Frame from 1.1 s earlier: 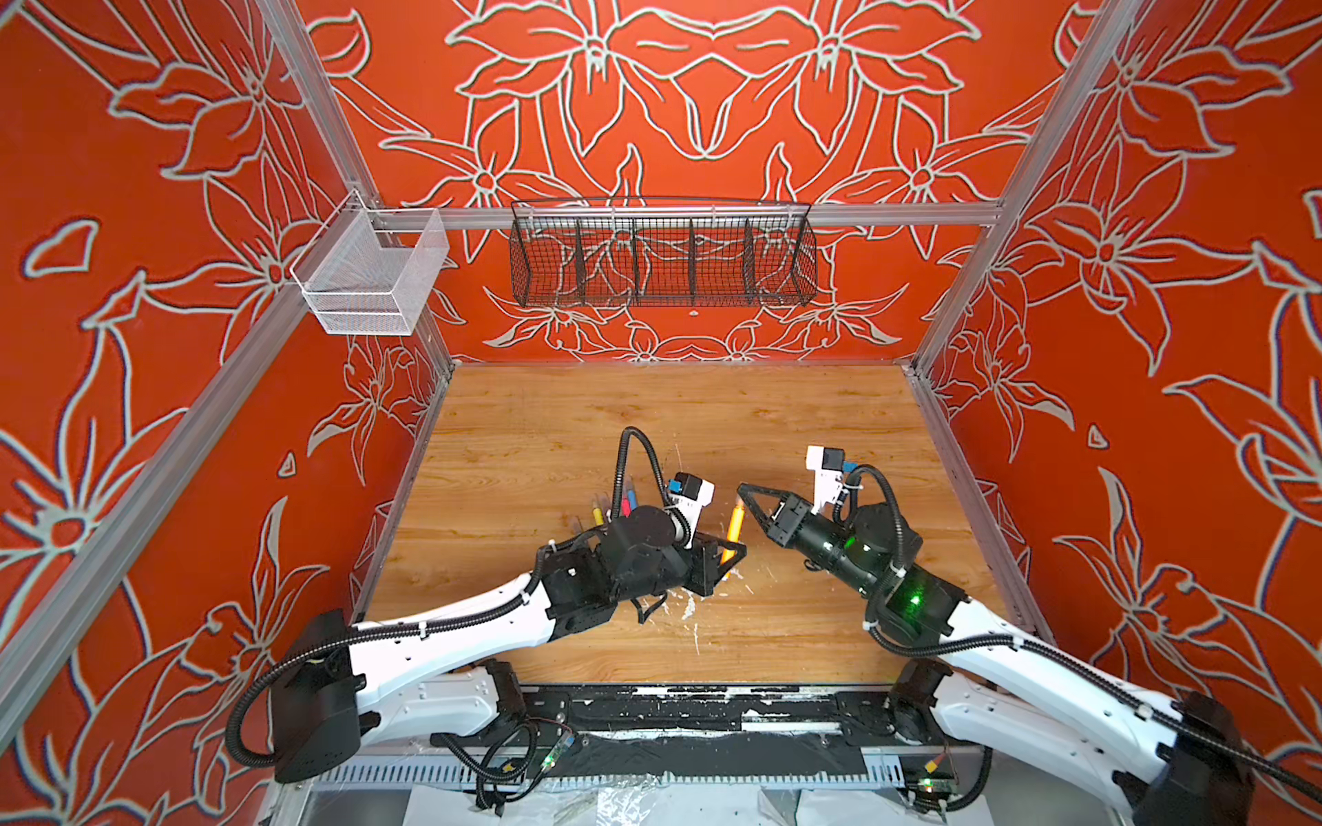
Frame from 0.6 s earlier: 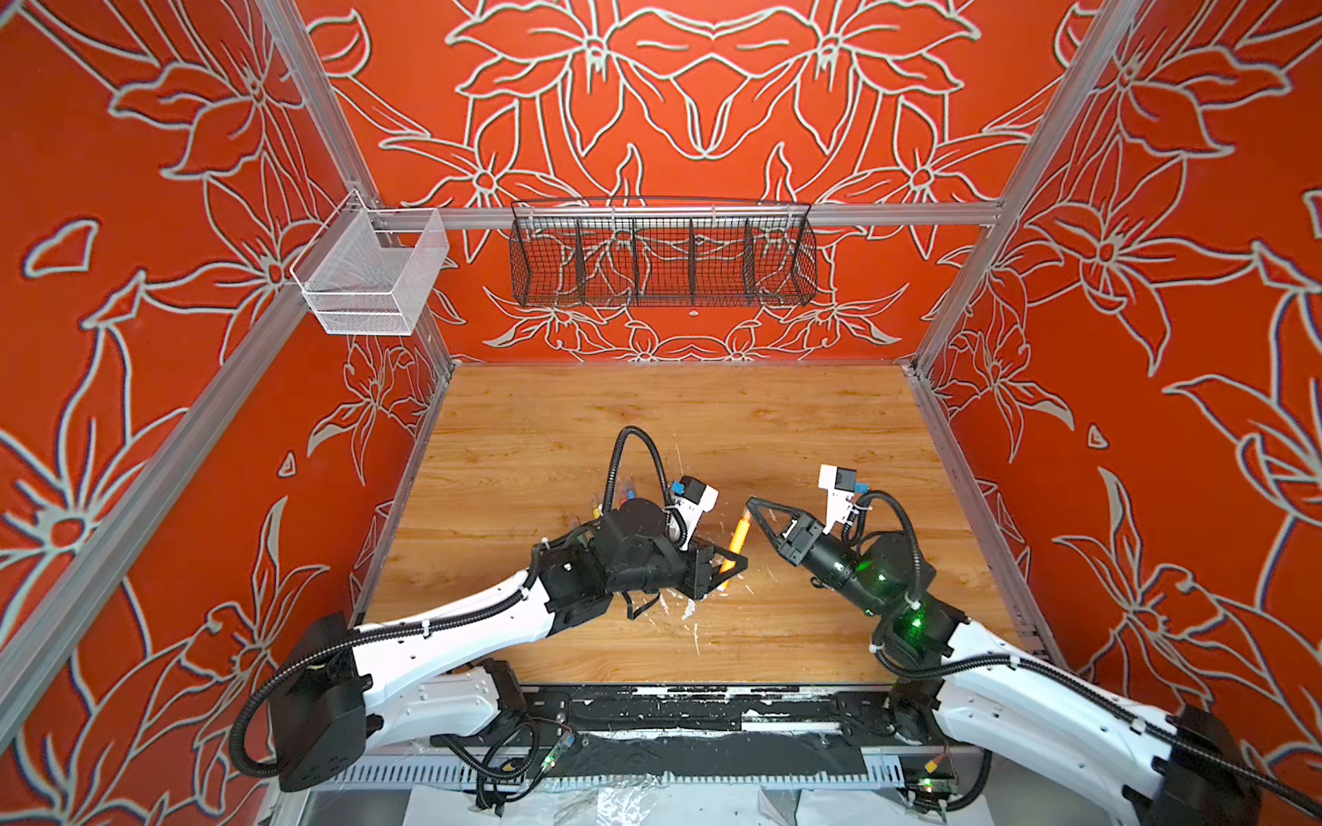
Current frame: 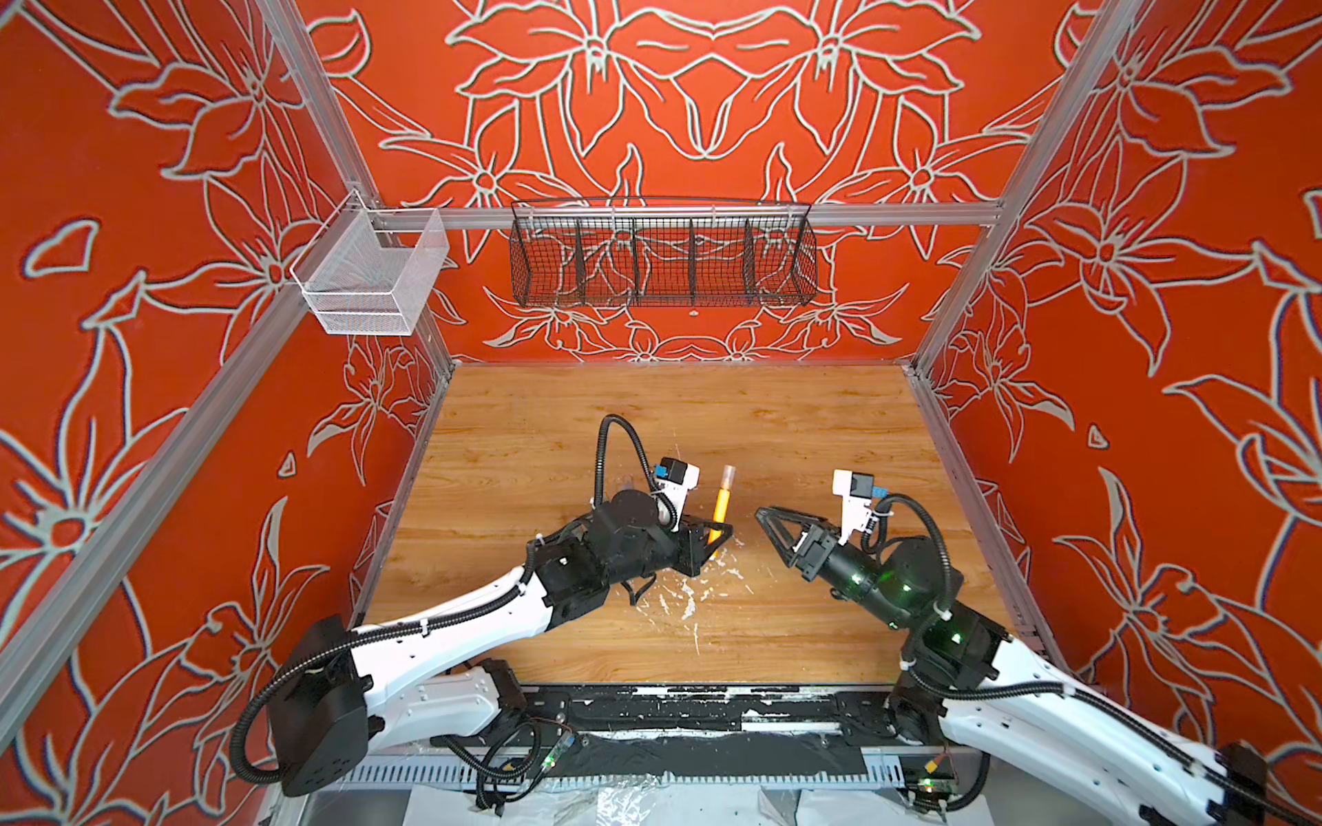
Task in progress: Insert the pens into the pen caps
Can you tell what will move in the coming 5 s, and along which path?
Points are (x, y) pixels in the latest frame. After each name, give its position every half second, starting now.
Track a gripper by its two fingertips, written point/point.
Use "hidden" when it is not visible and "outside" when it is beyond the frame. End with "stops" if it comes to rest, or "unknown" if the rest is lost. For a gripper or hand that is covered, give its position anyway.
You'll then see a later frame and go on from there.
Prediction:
orange pen: (719, 510) (727, 518) (727, 520) (724, 519) (726, 522) (734, 519) (727, 523) (706, 475) (671, 498) hidden hidden
translucent pen cap: (727, 477) (740, 487) (740, 491) (736, 488) (739, 491) (748, 490) (742, 493) (717, 442) (671, 471) hidden hidden
left gripper: (731, 531)/(721, 525) (737, 535)/(727, 529) (740, 537)/(729, 529) (738, 533)/(727, 527) (739, 538)/(727, 530) (746, 534)/(734, 522) (741, 533)/(730, 520) (717, 496)/(706, 485) (682, 516)/(665, 512) (673, 545)/(659, 541) (673, 544)/(656, 541)
right gripper: (760, 508)/(758, 516) (744, 473)/(742, 483) (729, 471)/(731, 483) (724, 467)/(730, 481) (726, 472)/(731, 484) (740, 465)/(739, 477) (737, 466)/(737, 478) (735, 504)/(723, 512) (816, 491)/(779, 502) (843, 494)/(801, 491) (837, 507)/(796, 503)

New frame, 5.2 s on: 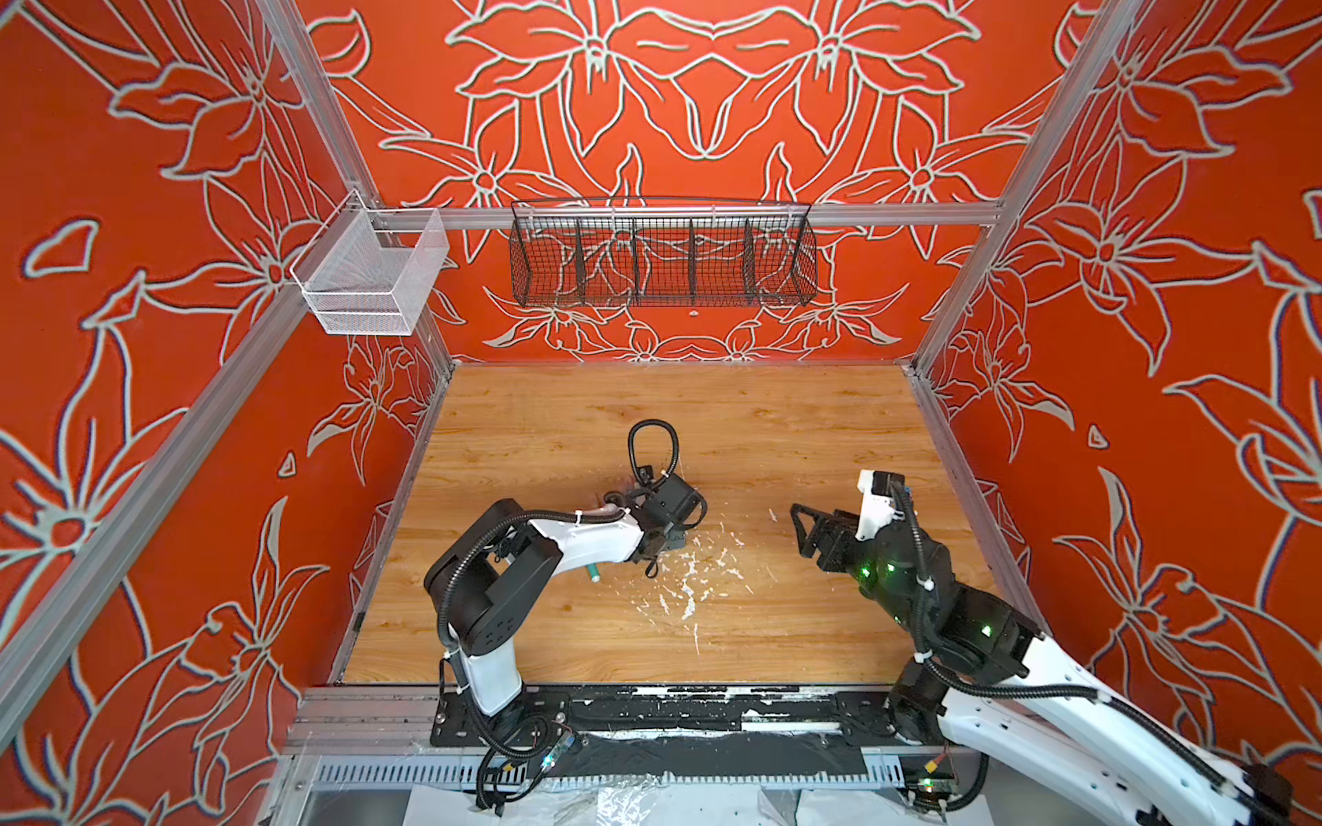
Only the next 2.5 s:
left gripper: (673, 543)/(655, 541) (669, 509)/(641, 509) (601, 500)/(562, 498) (559, 499)/(512, 498) (555, 490)/(506, 491) (551, 485)/(500, 488)
right gripper: (834, 512)/(793, 508) (867, 483)/(822, 475) (899, 475)/(836, 471) (906, 484)/(837, 483) (899, 483)/(833, 482) (894, 483)/(831, 482)

